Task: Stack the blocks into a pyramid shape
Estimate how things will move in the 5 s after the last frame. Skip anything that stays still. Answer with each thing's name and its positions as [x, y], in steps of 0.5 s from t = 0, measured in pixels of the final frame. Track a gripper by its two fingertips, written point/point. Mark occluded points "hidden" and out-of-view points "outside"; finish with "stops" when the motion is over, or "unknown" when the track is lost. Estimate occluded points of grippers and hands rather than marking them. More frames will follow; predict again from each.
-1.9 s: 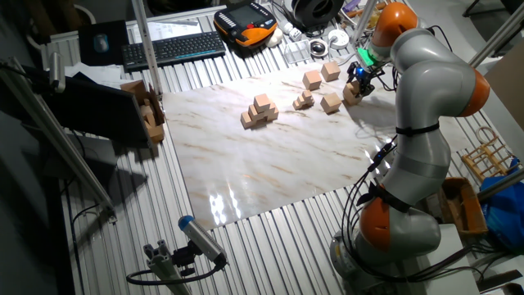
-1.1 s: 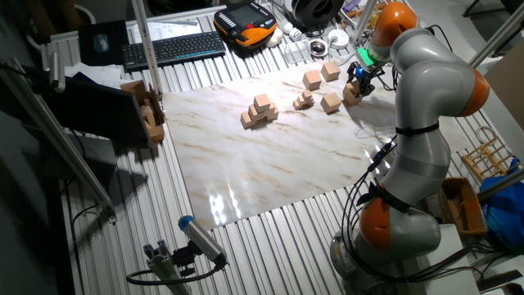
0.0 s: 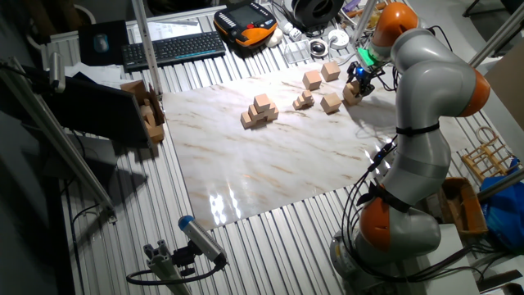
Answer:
wooden cube: [352, 90] [352, 90] [350, 91] [345, 96] [343, 98] stops
gripper: [347, 84]/[354, 97] [347, 84]/[354, 97] [346, 84]/[354, 97] [346, 84]/[354, 97] [346, 83]/[355, 97] [344, 83]/[352, 99] [340, 84]/[348, 101] [339, 85]/[347, 101] stops

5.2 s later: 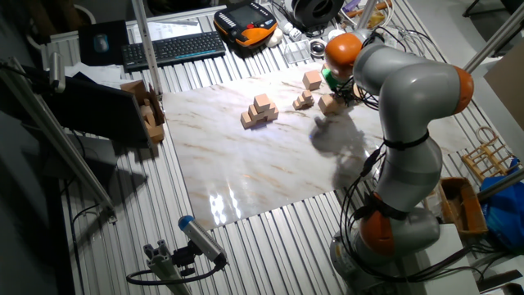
wooden cube: [340, 98] [340, 98] [340, 98] [340, 98] [341, 97] [345, 92] [349, 88] [352, 85] [352, 86] [345, 90] [342, 91]
gripper: [336, 87]/[345, 104] [337, 88]/[345, 105] [337, 88]/[346, 105] [337, 89]/[346, 105] [338, 91]/[345, 104] [339, 92]/[345, 102] [343, 85]/[351, 95] [348, 82]/[356, 92] [346, 82]/[354, 93] [341, 83]/[347, 94] [340, 83]/[346, 94]

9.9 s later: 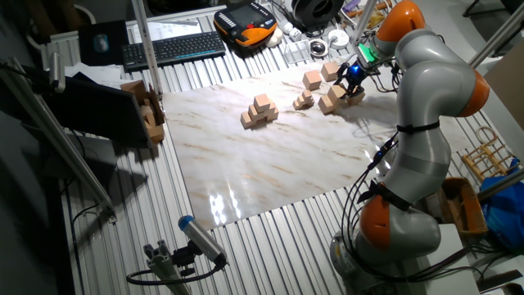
gripper: [334, 88]/[340, 98] [334, 86]/[340, 99] [334, 84]/[342, 101] [335, 82]/[344, 99] [340, 77]/[350, 93] [345, 81]/[352, 90] [352, 84]/[354, 87] [357, 87]/[357, 87] [361, 91]/[361, 91] stops

